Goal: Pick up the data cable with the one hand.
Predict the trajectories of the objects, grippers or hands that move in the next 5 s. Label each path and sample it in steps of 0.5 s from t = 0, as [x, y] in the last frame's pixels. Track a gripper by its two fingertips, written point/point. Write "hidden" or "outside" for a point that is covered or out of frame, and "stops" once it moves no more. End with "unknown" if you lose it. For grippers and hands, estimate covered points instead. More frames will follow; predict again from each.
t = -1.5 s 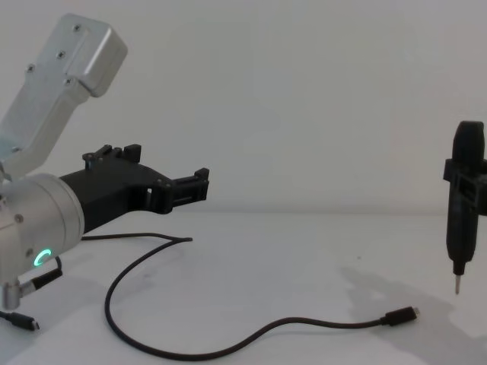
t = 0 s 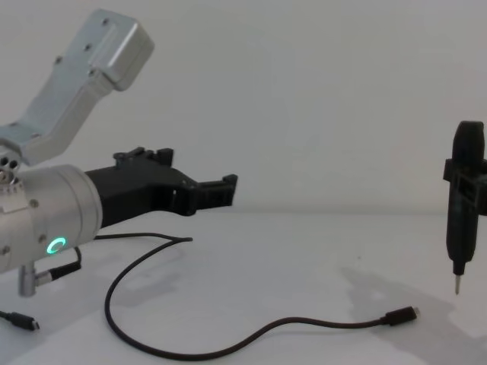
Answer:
black data cable: [183, 303] [183, 303] [183, 303] [183, 303] [183, 303] [183, 303] [180, 301] [176, 299] [174, 295] [179, 272] [181, 255]
black voltage tester pen: [464, 199] [464, 199] [464, 199] [464, 199] [464, 199] [464, 199] [464, 199] [464, 199] [463, 195] [455, 144] [449, 103]
left gripper: [231, 185]/[167, 157] [273, 209]/[215, 178] [292, 255]/[243, 215] [294, 294]/[252, 249] [300, 314]/[259, 269] [306, 335]/[267, 288] [298, 327]/[274, 298] [289, 320]/[281, 307] [289, 313]/[284, 303] [299, 262]/[294, 254] [304, 229]/[299, 221]
right gripper: [449, 170]/[469, 167] [449, 170]/[469, 167] [449, 170]/[469, 167] [449, 170]/[469, 167] [449, 170]/[469, 167] [449, 170]/[469, 167] [449, 170]/[469, 167] [449, 170]/[469, 167] [448, 167]/[468, 163] [442, 113]/[462, 112] [438, 71]/[458, 71]

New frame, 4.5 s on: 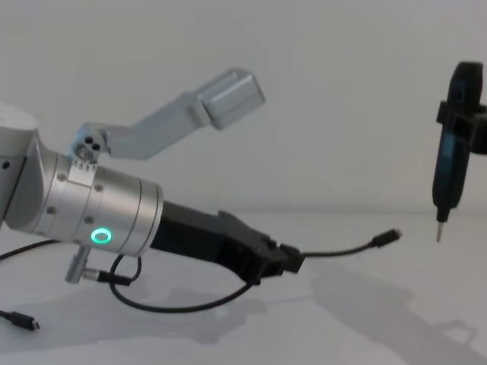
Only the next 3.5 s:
black data cable: [179, 272] [181, 255] [182, 247] stops
black voltage tester pen: [455, 144] [449, 103] [449, 71] [447, 67] [441, 65] [432, 65] [428, 69] [425, 71]
left gripper: [299, 262]/[294, 254] [304, 229]/[299, 221] [305, 218]/[301, 210] [306, 215]/[301, 207] stops
right gripper: [442, 113]/[462, 112] [438, 71]/[458, 71] [440, 38]/[459, 40] [439, 35]/[458, 36] [431, 35]/[450, 36] [422, 39]/[441, 40] [418, 43]/[438, 43] [416, 45]/[435, 46]

